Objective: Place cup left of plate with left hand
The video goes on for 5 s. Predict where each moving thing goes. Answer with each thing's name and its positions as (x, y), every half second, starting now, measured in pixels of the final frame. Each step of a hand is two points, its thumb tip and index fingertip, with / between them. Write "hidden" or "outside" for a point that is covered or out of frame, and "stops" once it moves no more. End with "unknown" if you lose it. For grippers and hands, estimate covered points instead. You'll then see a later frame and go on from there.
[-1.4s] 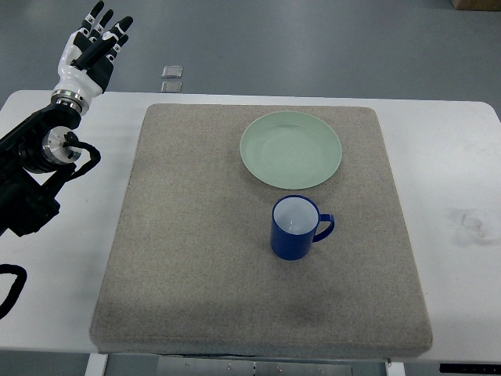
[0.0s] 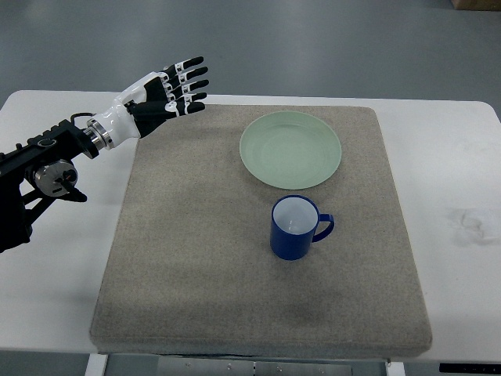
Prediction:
blue mug with white interior: (298, 227) (298, 227) (298, 227) (298, 227) (299, 228) (299, 230) (298, 235) (297, 230) (290, 188) (236, 144) (185, 118)
black and white robot hand: (203, 107)/(201, 59) (221, 170)/(241, 116) (240, 219)/(268, 164) (266, 237)/(298, 181) (276, 245)/(309, 190) (285, 249)/(317, 199) (290, 246)/(319, 209) (292, 238)/(319, 204) (288, 195)/(308, 157) (240, 149)/(246, 111) (194, 121)/(189, 84)

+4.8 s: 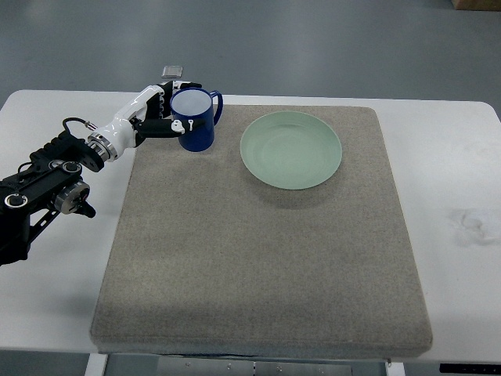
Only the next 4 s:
blue mug with white interior: (195, 119) (169, 115) (174, 125) (176, 128) stops
black and white robot hand: (204, 122)/(200, 85) (179, 119)/(172, 82) (184, 127)/(177, 93) (189, 129)/(180, 93) (193, 128)/(180, 85) (187, 113)/(166, 66) (162, 76)/(135, 40) (142, 49)/(114, 28) (147, 52)/(122, 37)

